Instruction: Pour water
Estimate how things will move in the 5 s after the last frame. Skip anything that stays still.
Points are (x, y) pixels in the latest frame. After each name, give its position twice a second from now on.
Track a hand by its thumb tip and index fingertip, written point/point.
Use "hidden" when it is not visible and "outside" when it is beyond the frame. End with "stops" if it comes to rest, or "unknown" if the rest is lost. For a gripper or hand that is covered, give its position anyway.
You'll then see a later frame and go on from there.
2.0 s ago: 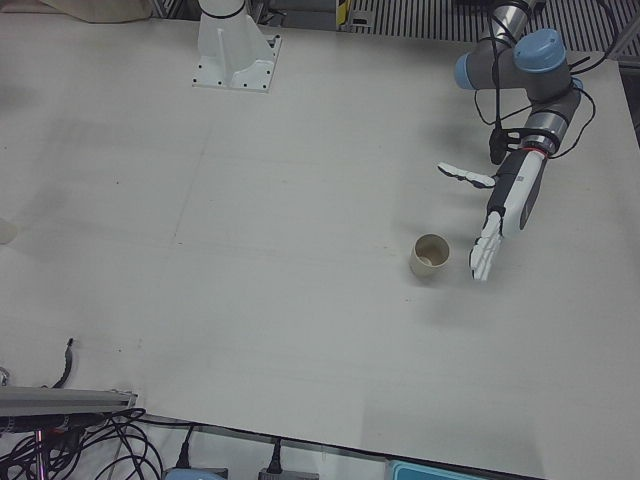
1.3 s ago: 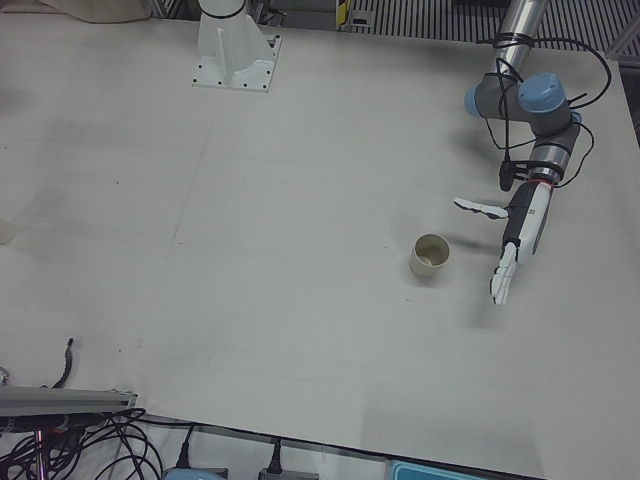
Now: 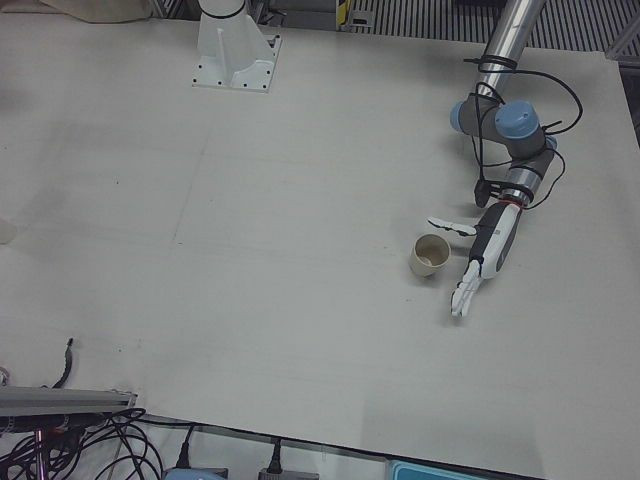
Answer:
beige paper cup: (429, 255) (429, 255) (426, 253) (426, 252) (426, 250) (426, 249) (431, 250) (436, 251) (441, 251) (446, 252) (450, 252)
right robot hand: (428, 220)/(454, 309) (420, 228)/(439, 305) (411, 224)/(423, 306) (409, 226)/(416, 296) (408, 227)/(410, 285) (407, 229)/(403, 275) (409, 231)/(409, 270) (411, 234)/(416, 266) (414, 235)/(421, 264) (416, 235)/(425, 265) (419, 235)/(429, 265)

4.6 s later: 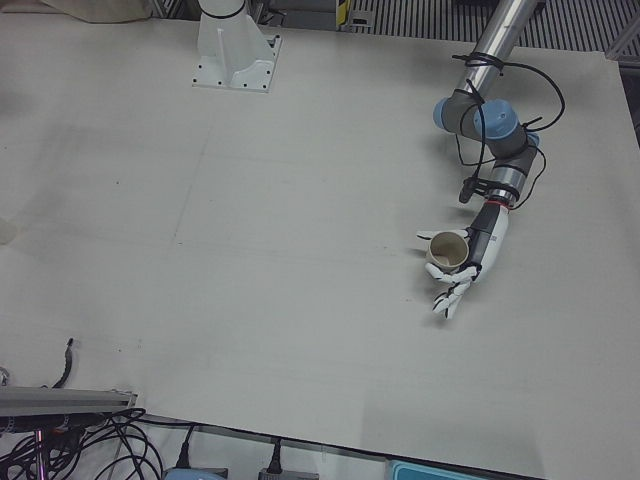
beige paper cup: (447, 252) (450, 252) (453, 252) (455, 251) (457, 250) (458, 250) (459, 249) stops
right robot hand: (417, 235)/(426, 265) (419, 235)/(429, 266) (421, 235)/(432, 266) (423, 234)/(434, 265) (425, 233)/(436, 264) (427, 233)/(438, 264) (428, 232)/(439, 263) stops

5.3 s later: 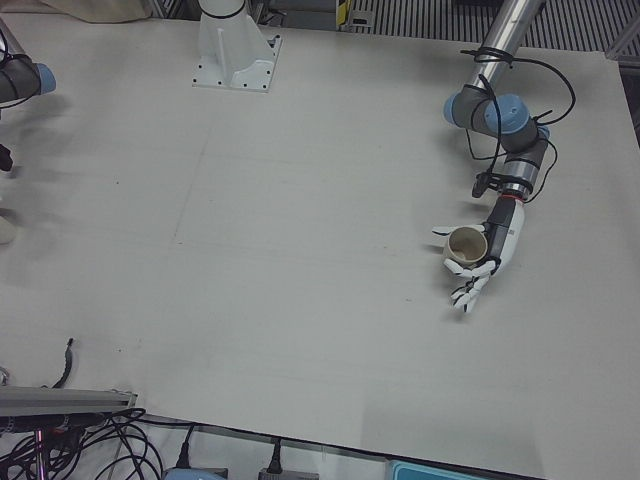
beige paper cup: (465, 247) (465, 247) (465, 247) (415, 243) (362, 238) (305, 227) (243, 208) (186, 189) (175, 180) (164, 171) (174, 176)
beige paper cup: (1, 230) (1, 229) (0, 227) hidden hidden hidden hidden hidden hidden (87, 130) hidden
right robot hand: (432, 231)/(445, 261) (432, 231)/(445, 261) (432, 231)/(445, 261) (388, 225)/(395, 255) (341, 218)/(342, 249) (292, 207)/(284, 236) (240, 190)/(222, 215) (192, 173)/(164, 194) (182, 165)/(153, 186) (172, 156)/(142, 178) (181, 160)/(152, 183)
left robot hand: outside outside (9, 211)/(0, 243) outside outside outside outside (12, 151)/(4, 180) (45, 140)/(47, 174) (77, 129)/(90, 168) outside

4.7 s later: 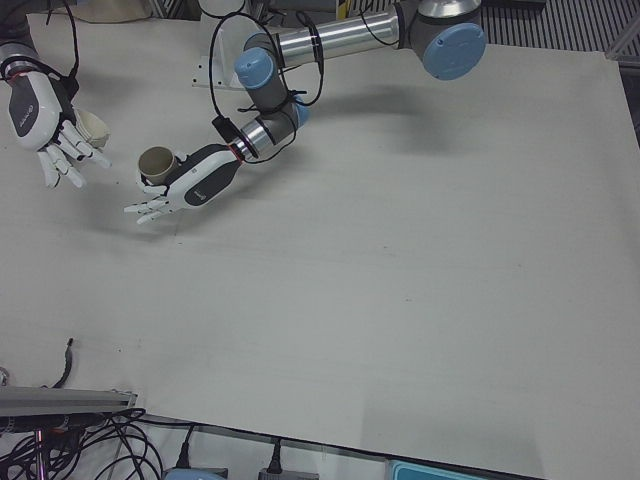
beige paper cup: (159, 167) (186, 184) (212, 201) (301, 217) (395, 232) (462, 243) (474, 244) stops
right robot hand: (167, 152)/(137, 174) (192, 167)/(164, 191) (217, 182)/(190, 208) (296, 203)/(280, 226) (379, 226)/(374, 244) (438, 232)/(442, 255) (448, 220)/(465, 271) (449, 211)/(483, 298) (468, 193)/(509, 279) (488, 174)/(534, 260) (501, 164)/(549, 250)

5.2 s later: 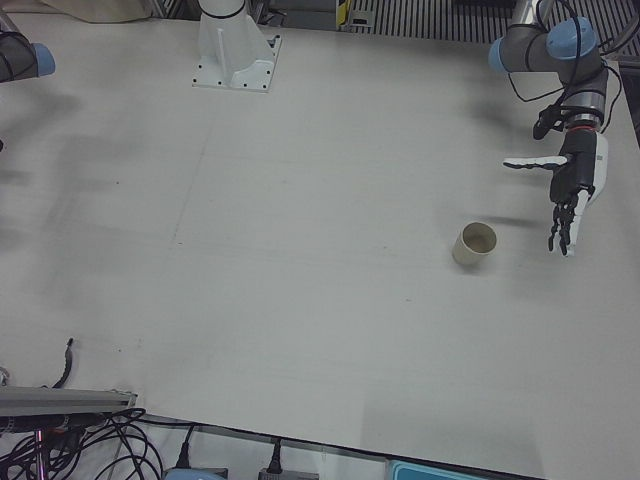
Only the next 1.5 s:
right robot hand: (503, 163)/(551, 248) (492, 155)/(537, 242) (482, 146)/(524, 236) (474, 140)/(513, 232)

